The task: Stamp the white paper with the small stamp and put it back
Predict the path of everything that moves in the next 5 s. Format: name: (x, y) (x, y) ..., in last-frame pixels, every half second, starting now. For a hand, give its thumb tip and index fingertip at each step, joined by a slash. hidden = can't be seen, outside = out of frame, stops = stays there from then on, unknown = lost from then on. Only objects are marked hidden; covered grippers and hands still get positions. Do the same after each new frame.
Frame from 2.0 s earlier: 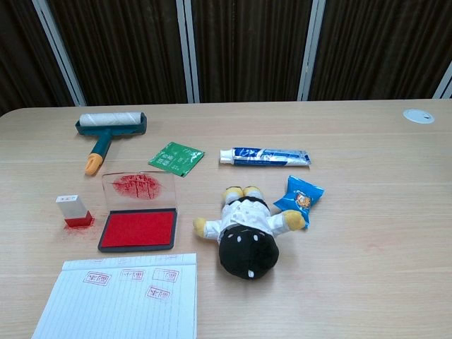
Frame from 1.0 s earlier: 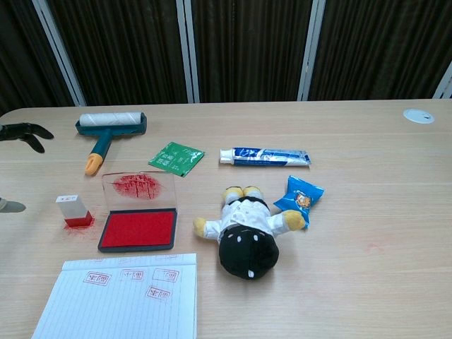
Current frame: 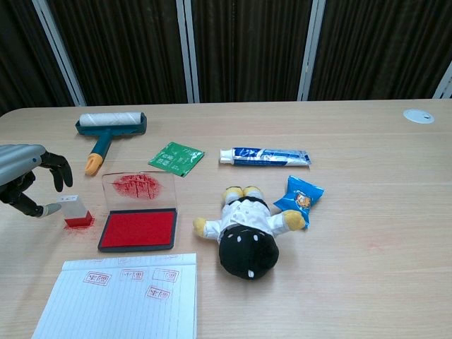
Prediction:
small white and red stamp: (74, 211) (74, 211) (75, 211) (76, 211) (76, 208) (89, 198) (105, 252) (115, 272) (119, 278) (120, 282) (120, 282)
five-fingered robot hand: (60, 206)/(70, 185) (66, 207)/(73, 191) (73, 205)/(78, 194) (74, 205)/(77, 194) (73, 198)/(76, 189) (87, 191)/(93, 182) (100, 249)/(109, 238) (111, 271)/(120, 259) (115, 276)/(125, 263) (117, 282)/(126, 270) (119, 283)/(127, 271)

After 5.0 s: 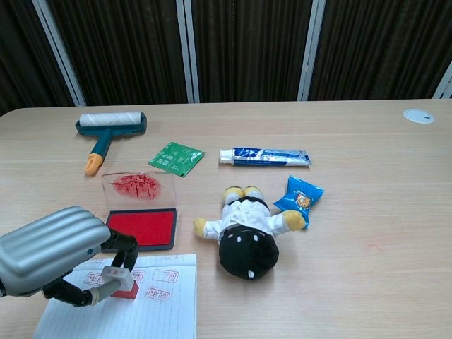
small white and red stamp: (120, 282) (117, 283) (109, 278) (87, 265) (79, 282) (76, 284) (78, 286) (81, 286) (79, 285) (70, 268) (50, 215)
five-fingered robot hand: (119, 283)/(127, 271) (116, 285)/(124, 272) (108, 280)/(115, 266) (84, 267)/(92, 253) (76, 283)/(83, 269) (74, 285)/(82, 271) (77, 288)/(84, 273) (81, 289)/(88, 275) (80, 289)/(87, 275) (70, 270)/(76, 256) (51, 216)/(56, 202)

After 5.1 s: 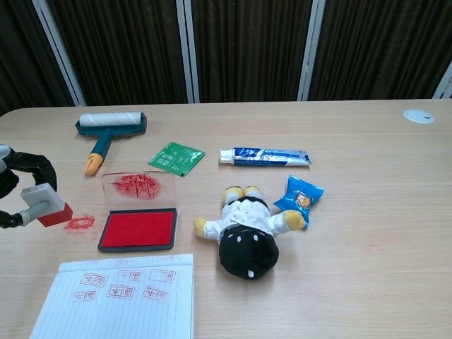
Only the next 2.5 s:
small white and red stamp: (47, 205) (44, 210) (53, 216) (58, 220) stops
five-fingered robot hand: (47, 205)/(52, 191) (45, 208)/(48, 196) (54, 215)/(56, 204) (57, 224)/(61, 210) (56, 230)/(64, 204) (54, 229)/(66, 194)

